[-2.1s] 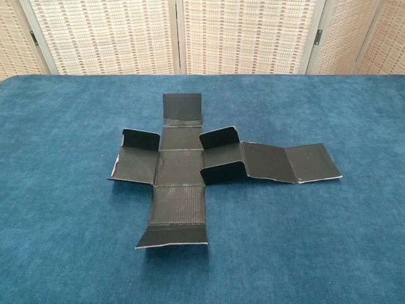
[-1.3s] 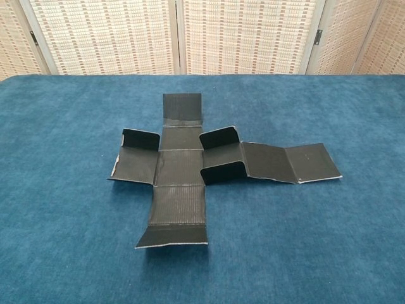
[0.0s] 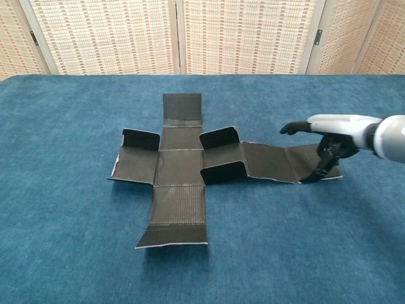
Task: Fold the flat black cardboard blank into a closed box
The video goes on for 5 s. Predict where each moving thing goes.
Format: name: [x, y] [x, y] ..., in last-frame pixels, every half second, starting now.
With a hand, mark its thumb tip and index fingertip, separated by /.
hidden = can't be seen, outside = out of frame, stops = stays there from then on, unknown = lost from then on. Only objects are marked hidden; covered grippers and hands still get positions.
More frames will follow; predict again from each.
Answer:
black cardboard box blank: [204, 167] [204, 167] [203, 167] [197, 168] [190, 167] [184, 170] [185, 169] [185, 169] [185, 170] [185, 171] [172, 167]
left robot hand: outside outside outside outside [42, 141]/[63, 87] [75, 157]/[96, 106] [100, 165]/[120, 112] [123, 169]/[142, 112] [138, 170]/[158, 113] [139, 187]/[159, 135] [139, 194]/[158, 147]
right robot hand: [301, 181]/[280, 132] [271, 184]/[256, 139] [263, 183]/[249, 142] [257, 174]/[243, 138] [251, 163]/[233, 122] [250, 165]/[229, 122] [249, 164]/[228, 121] [242, 160]/[216, 119] [231, 148]/[191, 114] [221, 142]/[171, 116] [201, 135]/[147, 114]

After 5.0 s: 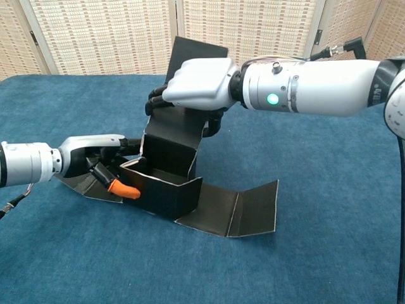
black cardboard box blank: [172, 167] [170, 165] [157, 152] [131, 98] [121, 68] [121, 54] [123, 63] [132, 75] [143, 92] [150, 112] [152, 135]
left robot hand: [139, 194]/[158, 147] [137, 189]/[156, 143] [126, 172]/[143, 132] [107, 116]/[121, 99] [100, 84]/[114, 79] [101, 69]/[114, 68] [107, 86]/[118, 72] [114, 110]/[124, 77] [122, 130]/[132, 85] [128, 147]/[140, 99] [130, 170]/[145, 120]
right robot hand: [201, 135]/[147, 114] [201, 132]/[148, 100] [215, 107]/[167, 59] [270, 62]/[239, 14] [253, 40]/[228, 0] [193, 32]/[168, 0] [181, 47]/[149, 0] [187, 49]/[149, 0] [186, 75]/[141, 2] [186, 113]/[133, 27] [184, 144]/[131, 80]

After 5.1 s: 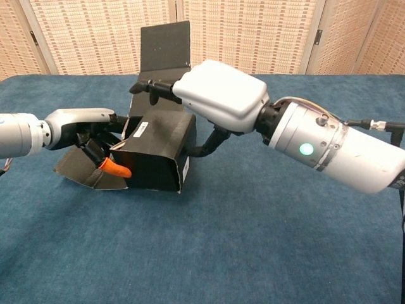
black cardboard box blank: [152, 139] [155, 152] [158, 156] [159, 158] [160, 158] [163, 159] [165, 160] [172, 157] [184, 151] stops
left robot hand: [130, 174]/[146, 124] [132, 185]/[151, 135] [134, 188]/[154, 139] [137, 190]/[156, 141] [139, 192]/[158, 141] [142, 192]/[160, 141] [144, 193]/[162, 141] [144, 191]/[160, 140] [142, 186]/[157, 135] [131, 176]/[147, 119] [98, 161]/[114, 101]
right robot hand: [184, 151]/[130, 91] [181, 161]/[148, 130] [184, 163]/[158, 143] [186, 164]/[159, 146] [188, 165]/[158, 147] [193, 174]/[169, 159] [192, 179]/[175, 169] [198, 176]/[179, 166] [214, 171]/[180, 145] [235, 175]/[179, 114] [278, 202]/[245, 131]

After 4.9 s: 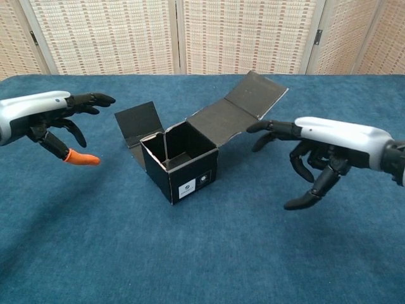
black cardboard box blank: [182, 151] [182, 150] [183, 138] [183, 135] [182, 134] [178, 129] [169, 86] [176, 73] [186, 93] [176, 112] [169, 126]
left robot hand: [99, 161]/[115, 101] [93, 160]/[108, 99] [89, 159]/[102, 103] [90, 157]/[102, 101] [88, 152]/[98, 95] [80, 146]/[89, 87] [92, 170]/[97, 154] [101, 169]/[117, 136] [97, 113]/[106, 74] [104, 96]/[119, 64] [114, 110]/[136, 80]
right robot hand: [285, 206]/[247, 130] [251, 184]/[235, 132] [226, 140]/[222, 104] [221, 147]/[219, 110] [210, 159]/[214, 119] [189, 152]/[199, 117] [173, 103]/[192, 83] [190, 89]/[207, 74] [203, 110]/[216, 89] [191, 131]/[204, 101] [184, 148]/[195, 109]

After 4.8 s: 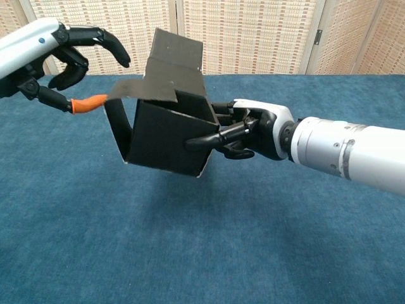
black cardboard box blank: [169, 123] [168, 130] [172, 136] [175, 144] [178, 154] [188, 157] [189, 160] [188, 160] [179, 156] [158, 152] [156, 154]
left robot hand: [108, 98]/[128, 67] [122, 127]/[147, 100] [132, 142]/[156, 121] [140, 160]/[163, 145] [140, 183]/[159, 164] [146, 187]/[169, 170] [147, 190]/[170, 174] [146, 191]/[170, 175] [139, 172]/[168, 143] [117, 141]/[147, 104] [105, 146]/[131, 95]
right robot hand: [185, 144]/[196, 106] [184, 154]/[192, 113] [186, 161]/[193, 120] [187, 169]/[194, 126] [190, 177]/[194, 133] [201, 191]/[206, 142] [201, 195]/[207, 145] [200, 196]/[206, 145] [191, 187]/[198, 140] [169, 182]/[178, 136] [177, 195]/[182, 140]

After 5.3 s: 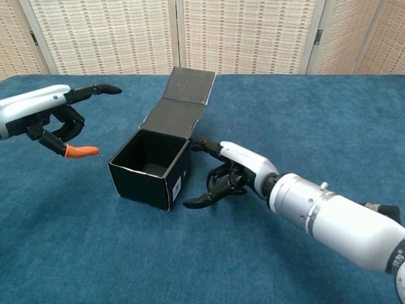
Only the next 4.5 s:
black cardboard box blank: [156, 155] [156, 155] [158, 153] [164, 147] [168, 131] [169, 121] [157, 158] [154, 165] [149, 170] [150, 172]
left robot hand: [99, 151]/[121, 91] [99, 178]/[121, 126] [123, 185]/[141, 138] [138, 184]/[151, 138] [145, 169]/[153, 127] [141, 165]/[149, 116] [139, 176]/[150, 130] [136, 186]/[146, 140] [129, 193]/[140, 141] [109, 194]/[129, 137]
right robot hand: [184, 204]/[186, 142] [230, 165]/[227, 102] [263, 114]/[258, 48] [268, 118]/[266, 58] [266, 139]/[271, 95] [202, 108]/[215, 80] [156, 81]/[175, 50] [147, 134]/[145, 73] [149, 158]/[139, 93] [152, 170]/[134, 105]

